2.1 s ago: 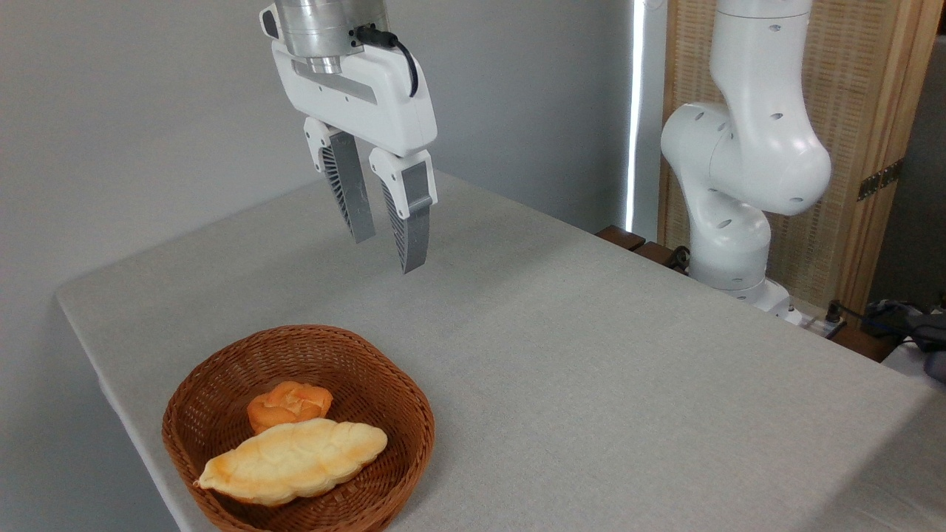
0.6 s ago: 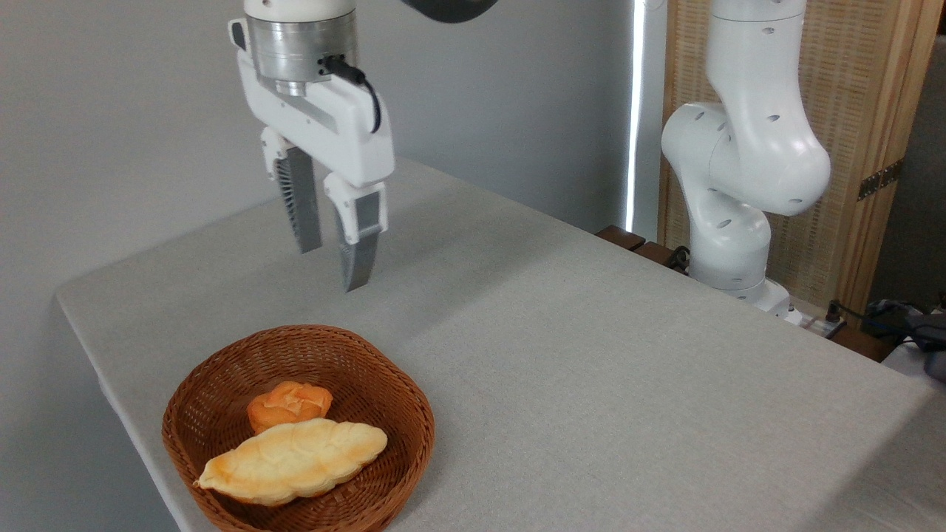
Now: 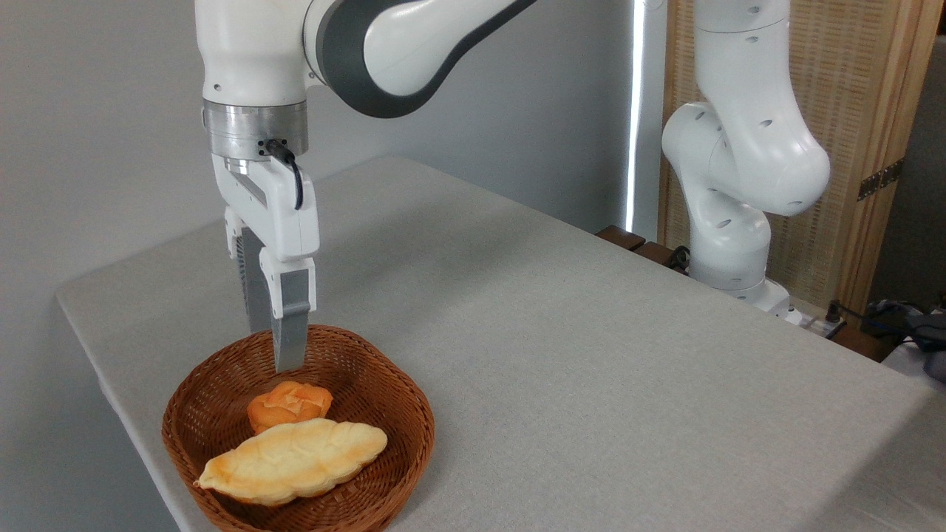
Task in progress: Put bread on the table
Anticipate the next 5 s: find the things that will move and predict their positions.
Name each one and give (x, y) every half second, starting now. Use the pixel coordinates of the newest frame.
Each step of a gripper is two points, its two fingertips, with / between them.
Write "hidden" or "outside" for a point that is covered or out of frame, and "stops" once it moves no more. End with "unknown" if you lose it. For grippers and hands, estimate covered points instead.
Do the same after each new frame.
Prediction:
robot gripper: (262, 330)/(290, 368) (261, 381)/(282, 422) (265, 415)/(277, 459) (270, 427)/(274, 473) (266, 436)/(270, 484) (267, 444)/(271, 493) (270, 450)/(272, 500) (269, 452)/(271, 499) (269, 458)/(269, 489) (269, 460)/(269, 486) (266, 456)/(266, 482)

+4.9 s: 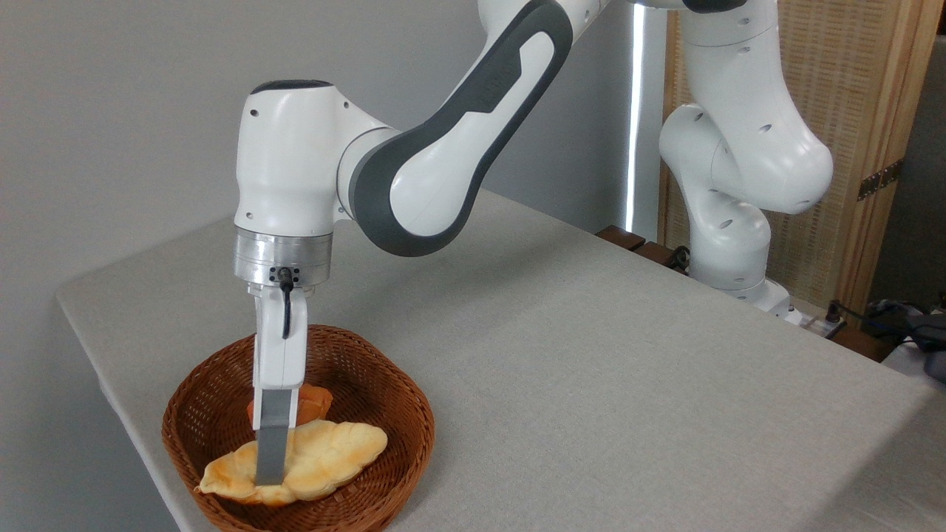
long braided bread loaf: (293, 463) (284, 449) (282, 420) (344, 345) (390, 320) (428, 309) (453, 310) (459, 328) (464, 346) (476, 372) (479, 381)
robot gripper: (268, 460)/(268, 485) (259, 444)/(259, 469) (257, 416)/(258, 438) (316, 343)/(324, 364) (362, 319)/(372, 339) (400, 310)/(411, 330) (422, 301)/(437, 324) (420, 293)/(442, 325) (418, 285)/(448, 327) (405, 275)/(436, 316) (386, 265)/(422, 305)

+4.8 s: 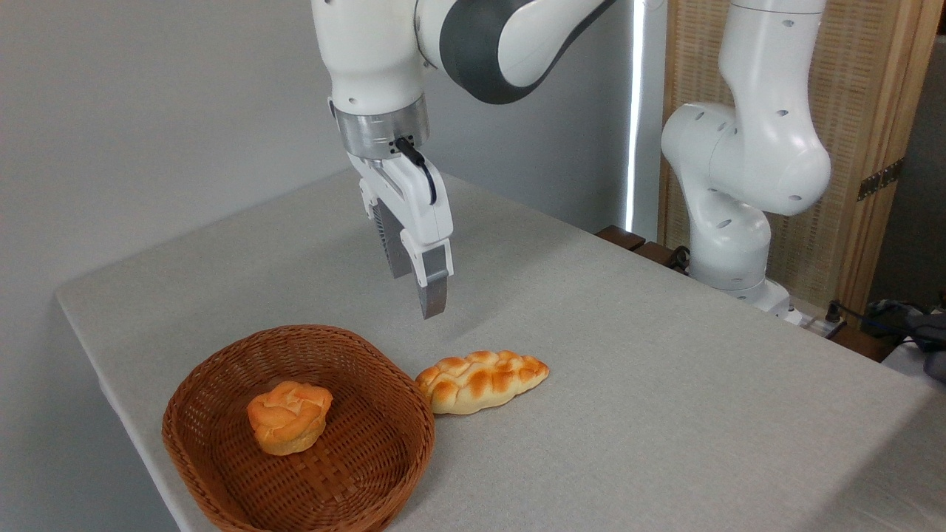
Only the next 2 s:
robot gripper: (402, 275)/(435, 316) (362, 250)/(403, 289) (345, 236)/(391, 273) (344, 233)/(391, 269) (343, 230)/(391, 266)

